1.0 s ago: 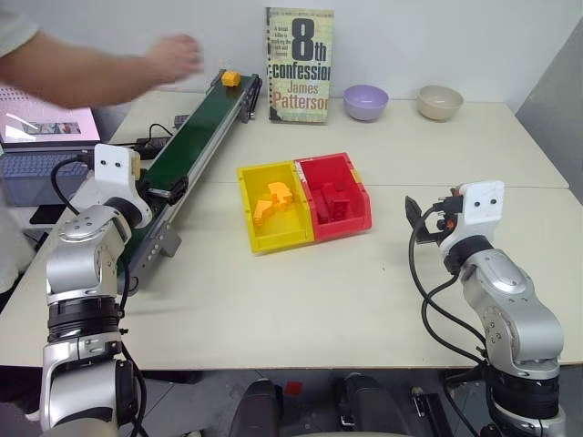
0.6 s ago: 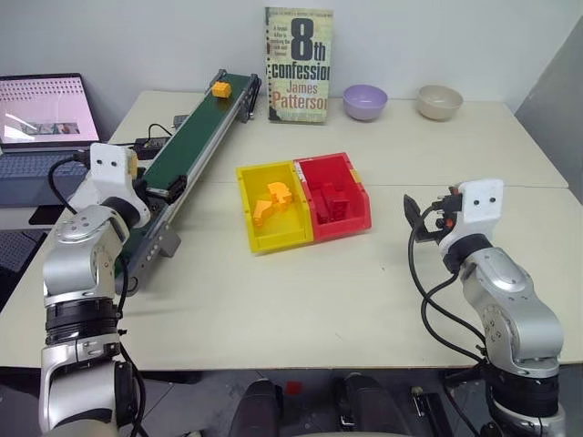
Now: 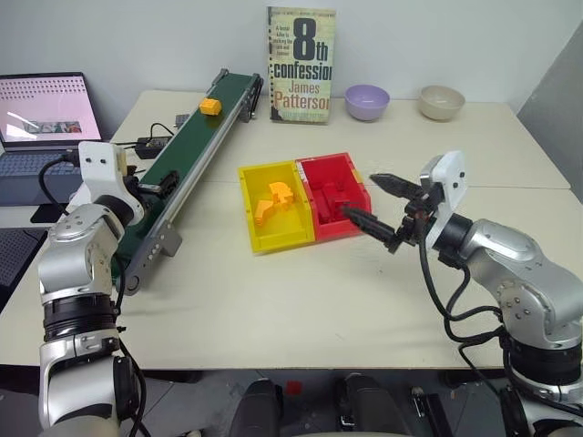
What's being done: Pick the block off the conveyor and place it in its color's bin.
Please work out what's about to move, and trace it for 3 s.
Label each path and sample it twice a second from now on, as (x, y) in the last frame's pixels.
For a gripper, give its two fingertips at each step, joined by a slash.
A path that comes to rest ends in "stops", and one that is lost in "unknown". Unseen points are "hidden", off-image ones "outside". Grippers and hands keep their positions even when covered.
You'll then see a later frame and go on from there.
yellow toy block: (210, 106) (195, 126) (180, 146) (162, 168) (143, 191) (201, 192) (259, 193)
left gripper: (175, 172)/(134, 167) (182, 174)/(141, 168) (176, 177)/(138, 170) (170, 179)/(137, 175) (162, 188)/(135, 184) (221, 190)/(201, 180) (281, 193)/(268, 176)
right gripper: (342, 209)/(369, 177) (326, 221)/(351, 184) (327, 223)/(353, 186) (323, 231)/(346, 190) (321, 237)/(343, 194) (329, 242)/(355, 203) (337, 247)/(367, 213)

